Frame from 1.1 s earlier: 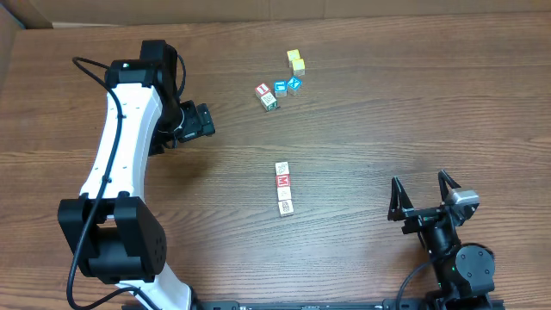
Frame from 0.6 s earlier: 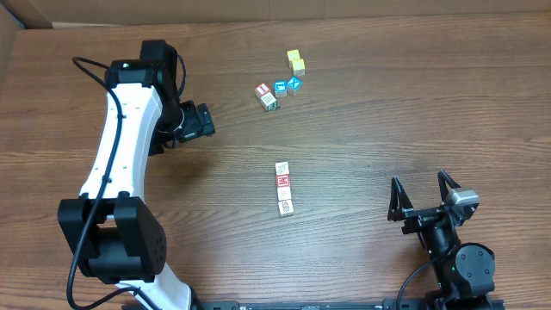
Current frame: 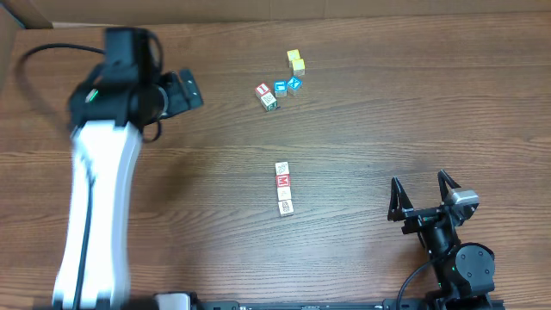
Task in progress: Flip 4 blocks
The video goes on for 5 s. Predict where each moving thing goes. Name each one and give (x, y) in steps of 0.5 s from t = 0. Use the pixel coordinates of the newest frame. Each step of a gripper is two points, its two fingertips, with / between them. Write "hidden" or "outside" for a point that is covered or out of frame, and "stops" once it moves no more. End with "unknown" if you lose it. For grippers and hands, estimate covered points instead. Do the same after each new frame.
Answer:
robot's left gripper: (145, 108)/(190, 89) (103, 181)/(160, 160) (114, 243)/(168, 224) (120, 241)/(170, 227) (106, 190)/(162, 190) (85, 199)/(153, 216) (114, 181)/(172, 192) (126, 176)/(180, 185) (159, 179)/(201, 174) (161, 183)/(206, 182) (161, 182)/(207, 182)

